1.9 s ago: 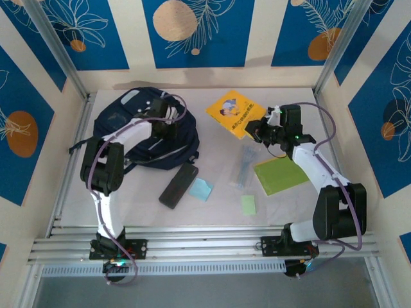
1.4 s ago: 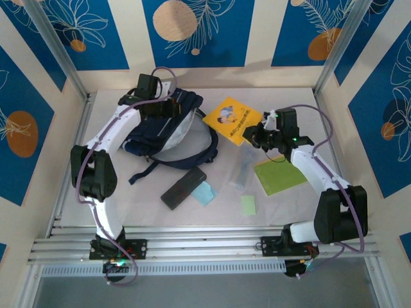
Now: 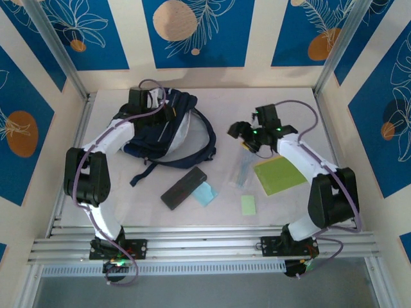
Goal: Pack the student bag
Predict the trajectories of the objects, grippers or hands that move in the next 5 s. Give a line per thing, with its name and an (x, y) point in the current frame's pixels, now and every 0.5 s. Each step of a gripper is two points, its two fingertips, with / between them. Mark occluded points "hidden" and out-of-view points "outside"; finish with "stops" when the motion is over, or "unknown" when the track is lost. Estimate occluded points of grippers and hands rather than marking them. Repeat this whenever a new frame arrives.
green notebook: (283, 173) (283, 173) (283, 174) (281, 173) (274, 167) (267, 158) (267, 158) (267, 158) (266, 156) stops
clear packet of blue pens: (245, 166) (245, 166) (245, 166) (244, 165) (239, 162) (231, 158) (230, 159) stops
left gripper: (175, 111)/(174, 114) (191, 125)/(185, 129) (204, 135)/(195, 140) (211, 139)/(201, 143) (221, 141)/(211, 145) (244, 141)/(233, 146) (258, 149)/(246, 152) (258, 154)/(250, 157) stops
right gripper: (228, 133)/(243, 146) (257, 155)/(274, 176) (276, 169)/(293, 193) (278, 173)/(291, 192) (278, 170)/(286, 181) (274, 159)/(282, 169) (273, 159)/(285, 172) (270, 157)/(283, 170) (267, 152)/(278, 164) (264, 145)/(274, 158) (265, 147)/(272, 157)

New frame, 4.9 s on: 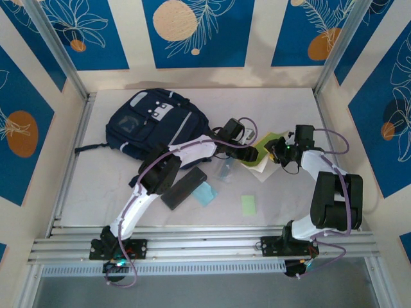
green notebook: (265, 155) (265, 155) (264, 151) (265, 144) (246, 135) (226, 126) (218, 124) (217, 128) (213, 129) (207, 123) (201, 115)
left gripper: (256, 155)/(253, 157) (256, 155)/(252, 157) (255, 155)/(252, 157) (249, 135)/(237, 140) (232, 127)/(218, 137) (215, 119)/(200, 135) (208, 118)/(192, 135) (206, 121)/(192, 137) (203, 122)/(195, 132) (196, 121)/(193, 126) (190, 119)/(188, 123)
right gripper: (265, 147)/(272, 158) (266, 146)/(271, 153) (267, 148)/(270, 151) (270, 137)/(272, 141) (252, 130)/(253, 133) (234, 122)/(235, 125) (229, 122)/(229, 124) (230, 127)/(231, 130) (227, 132)/(233, 138) (215, 133)/(227, 147) (198, 139)/(206, 152)

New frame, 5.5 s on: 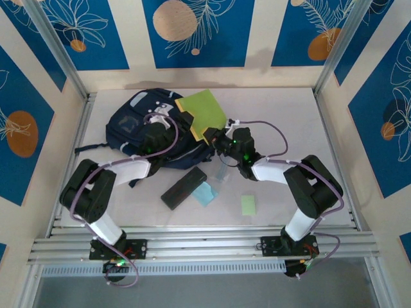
navy backpack: (160, 128) (160, 128) (160, 128) (161, 128) (175, 129) (179, 129) (178, 129) (176, 129) (176, 128) (179, 125) (184, 125)
green notebook: (202, 115) (239, 114) (252, 121) (246, 124) (205, 126) (186, 127) hidden hidden hidden hidden hidden
clear packet of blue pens: (225, 161) (225, 161) (225, 161) (225, 161) (232, 163) (237, 162) (238, 162) (238, 162) (238, 162) (239, 161) (242, 160)
left gripper: (192, 119)/(189, 123) (200, 127)/(192, 133) (191, 140)/(186, 144) (185, 126)/(184, 128) (189, 113)/(188, 116) (192, 109)/(191, 112) (193, 111)/(187, 117) (178, 131)/(169, 142) (167, 149)/(159, 159) (165, 148)/(162, 153) (172, 147)/(170, 150)
right gripper: (204, 135)/(205, 138) (235, 133)/(237, 137) (247, 140)/(249, 143) (247, 142)/(249, 146) (210, 139)/(211, 141) (193, 141)/(193, 144) (214, 135)/(221, 141) (215, 140)/(225, 146) (200, 150)/(210, 154) (185, 159)/(195, 160) (177, 157)/(186, 158)

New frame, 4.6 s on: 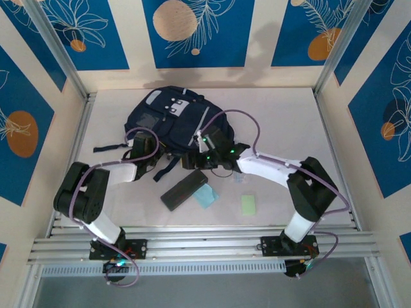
navy backpack: (179, 124) (185, 125) (185, 125) (188, 124) (193, 124) (192, 122) (196, 122) (195, 123) (192, 123) (190, 123) (188, 123)
clear packet of blue pens: (239, 161) (243, 160) (243, 160) (244, 160) (246, 162) stops
left gripper: (164, 148)/(162, 151) (173, 147)/(171, 150) (174, 146)/(172, 149) (176, 145)/(174, 148) (179, 143)/(178, 146) (177, 141)/(175, 145) (182, 140)/(180, 143) (182, 140)/(180, 143) (180, 140)/(178, 143) (178, 140)/(176, 143) (177, 139)/(172, 147)
right gripper: (182, 161)/(192, 161) (175, 157)/(184, 158) (179, 157)/(184, 158) (184, 157)/(187, 159) (198, 158)/(200, 160) (205, 157)/(209, 160) (188, 152)/(196, 157) (184, 152)/(189, 156) (188, 153)/(191, 156) (208, 156)/(210, 158) (212, 157)/(213, 159)

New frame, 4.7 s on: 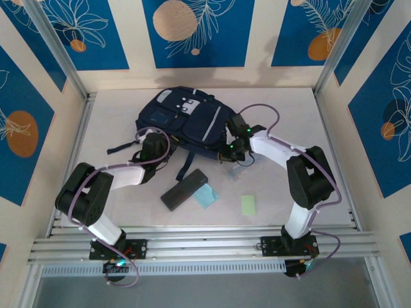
navy backpack: (189, 123) (187, 123) (185, 123) (182, 123) (182, 124) (184, 125) (187, 125) (183, 123) (178, 121) (175, 120) (175, 120)
left gripper: (177, 140)/(175, 143) (176, 139)/(170, 150) (176, 138)/(164, 156) (175, 137)/(158, 163) (175, 142)/(161, 165) (175, 146)/(167, 161) (175, 148)/(172, 154) (169, 146)/(163, 160) (163, 144)/(154, 165) (159, 143)/(148, 168) (159, 144)/(153, 160)
right gripper: (218, 158)/(220, 160) (207, 156)/(209, 159) (196, 154)/(197, 158) (185, 153)/(186, 157) (183, 155)/(185, 160) (188, 158)/(190, 163) (196, 159)/(197, 163) (188, 152)/(189, 155) (179, 144)/(181, 148) (175, 139)/(177, 144) (184, 150)/(187, 153)

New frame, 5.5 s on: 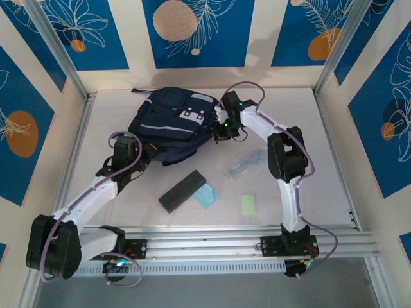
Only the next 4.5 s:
navy backpack: (175, 124) (197, 130) (197, 126) (199, 125) (201, 124) (200, 121) (199, 120) (197, 119) stops
left gripper: (156, 149)/(154, 152) (159, 149)/(157, 152) (159, 144)/(155, 156) (160, 142)/(156, 155) (160, 139)/(156, 152) (159, 126)/(154, 138) (177, 127)/(169, 135) (197, 141)/(190, 144) (203, 143)/(197, 145) (202, 141)/(199, 144)
right gripper: (214, 137)/(216, 139) (218, 164)/(221, 167) (213, 151)/(225, 153) (207, 142)/(219, 147) (193, 146)/(205, 150) (202, 137)/(214, 142) (209, 125)/(220, 132) (204, 125)/(210, 129) stops

